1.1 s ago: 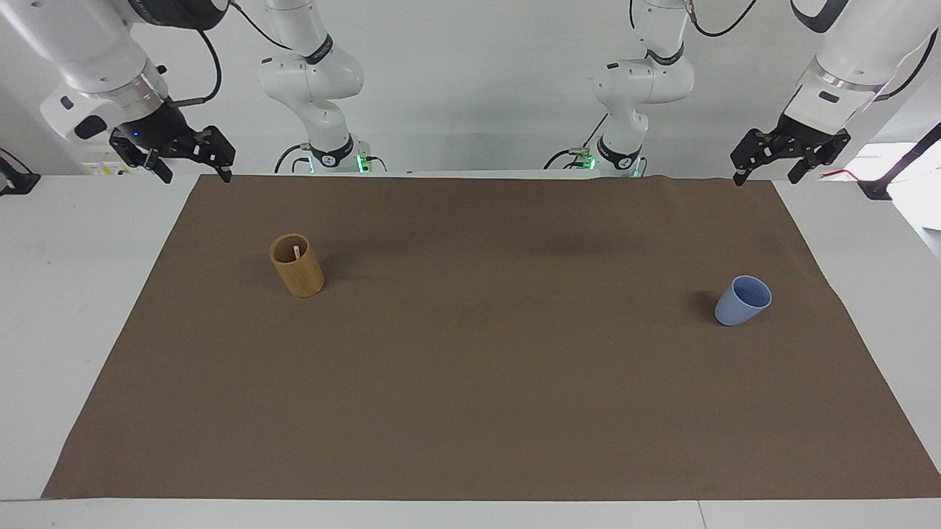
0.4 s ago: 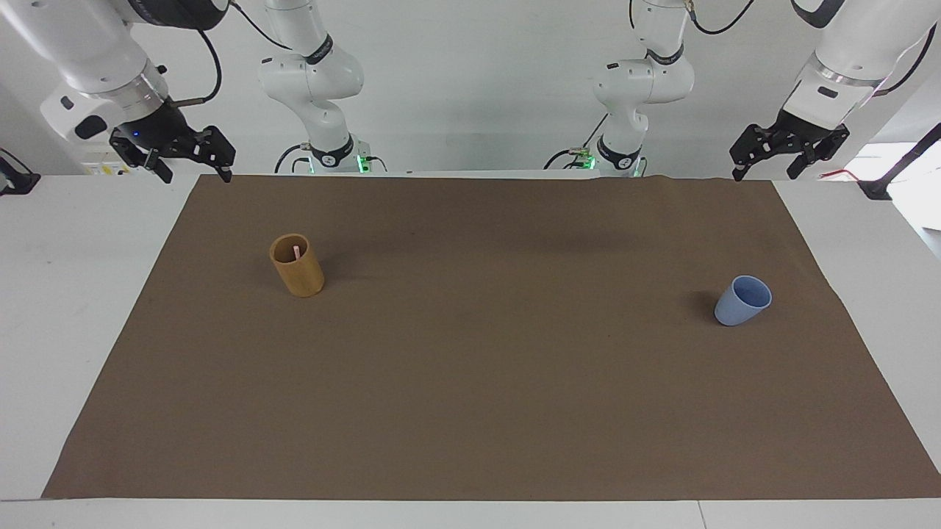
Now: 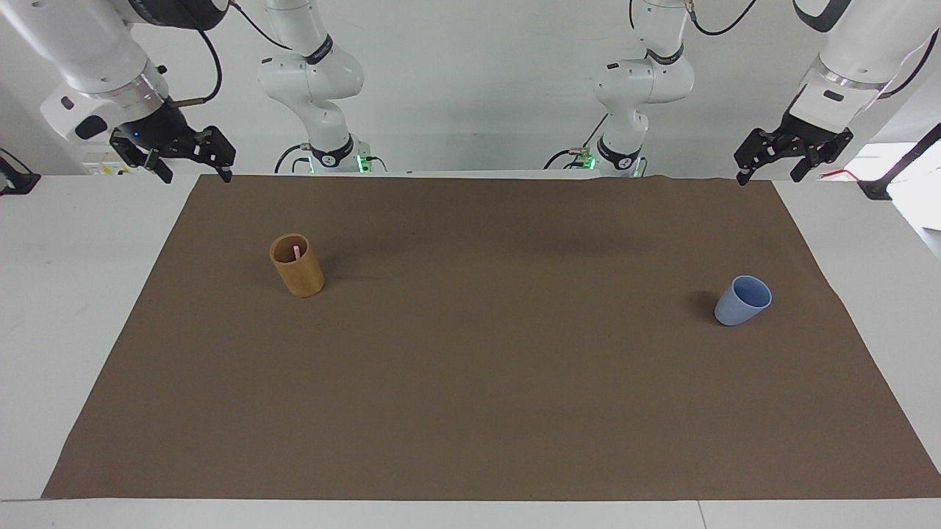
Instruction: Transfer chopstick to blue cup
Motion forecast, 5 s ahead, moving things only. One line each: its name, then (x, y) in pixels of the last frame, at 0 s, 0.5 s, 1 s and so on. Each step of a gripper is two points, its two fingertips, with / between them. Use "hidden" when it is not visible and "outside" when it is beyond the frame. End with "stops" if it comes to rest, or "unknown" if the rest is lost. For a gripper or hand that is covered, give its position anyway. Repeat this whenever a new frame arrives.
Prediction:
blue cup: (743, 300) (743, 300) (742, 300) (740, 301) (696, 308) (590, 292) (558, 282) stops
pink chopstick: (298, 263) (298, 263) (298, 263) (298, 263) (298, 263) (298, 263) (298, 263) (298, 263) (299, 263) (301, 261) (296, 240)
robot's left gripper: (745, 181)/(796, 178) (773, 246)/(813, 236) (755, 284)/(791, 275) (758, 295)/(770, 292) (692, 302)/(693, 302) (589, 281)/(591, 280) (566, 276)/(579, 270) (576, 275)/(612, 258) (712, 248)/(753, 231) (732, 221)/(778, 213) (726, 196)/(774, 192)
robot's right gripper: (172, 180)/(227, 179) (172, 180)/(227, 179) (172, 180)/(227, 179) (174, 180)/(229, 179) (226, 208)/(280, 202) (268, 247)/(315, 225) (269, 258)/(308, 231) (281, 268)/(313, 244) (295, 264)/(308, 254) (300, 261)/(304, 258) (295, 250)/(299, 247)

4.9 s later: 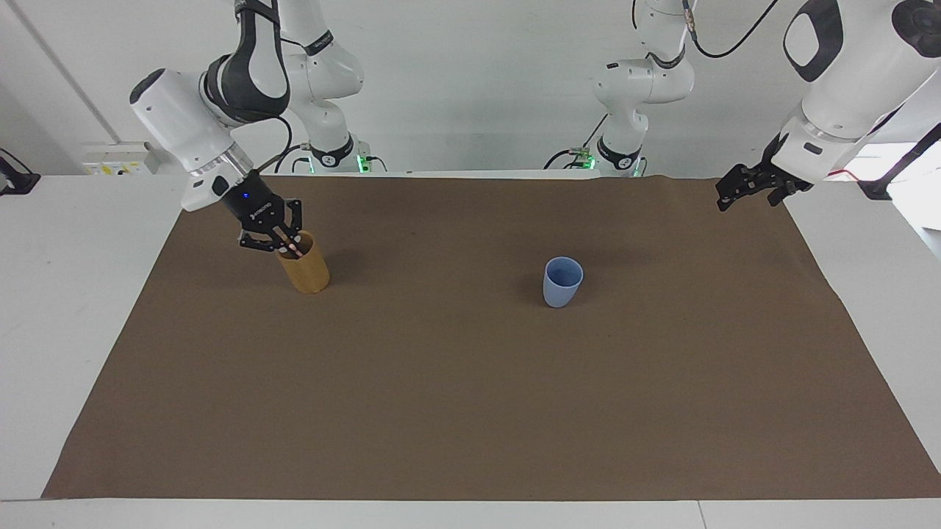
pink chopstick: (298, 253) (290, 207) (385, 193) (500, 198) (551, 240) (574, 251) (581, 268) (576, 276) (562, 273) (547, 272) (547, 272)
robot's right gripper: (299, 257)/(303, 255) (288, 215)/(292, 212) (397, 206)/(402, 204) (504, 216)/(509, 215) (551, 257)/(556, 256) (582, 257)/(587, 255) (583, 275)/(588, 274) (581, 282)/(585, 281) (565, 277)/(603, 268) (437, 234)/(498, 229) (224, 187)/(283, 188)

